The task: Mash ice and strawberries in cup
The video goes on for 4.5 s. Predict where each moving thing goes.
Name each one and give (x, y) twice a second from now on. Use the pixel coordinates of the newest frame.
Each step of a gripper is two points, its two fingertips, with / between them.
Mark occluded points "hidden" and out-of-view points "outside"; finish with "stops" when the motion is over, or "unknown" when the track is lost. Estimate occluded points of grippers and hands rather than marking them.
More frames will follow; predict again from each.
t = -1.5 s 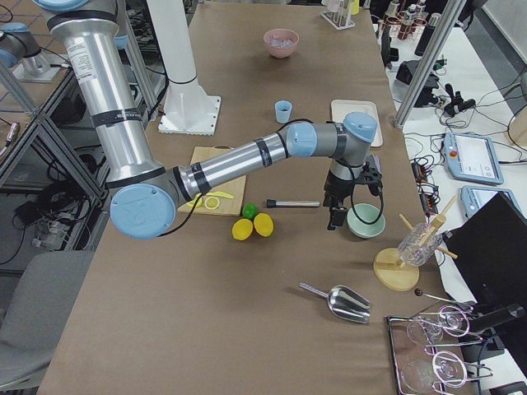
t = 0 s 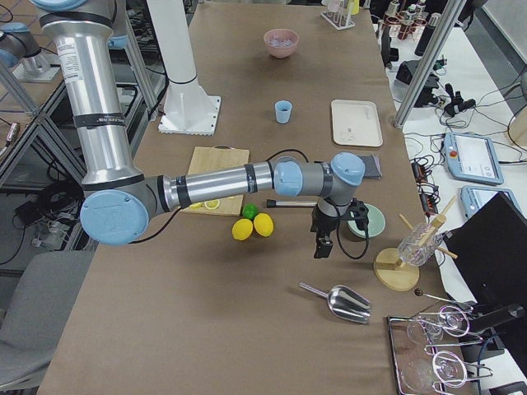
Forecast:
robot's right gripper: (314, 231)/(317, 255) (312, 244)/(315, 269) (313, 242)/(317, 268) (315, 240)/(319, 265) (318, 235)/(322, 260) (321, 230)/(326, 255) (322, 229)/(327, 254) stops

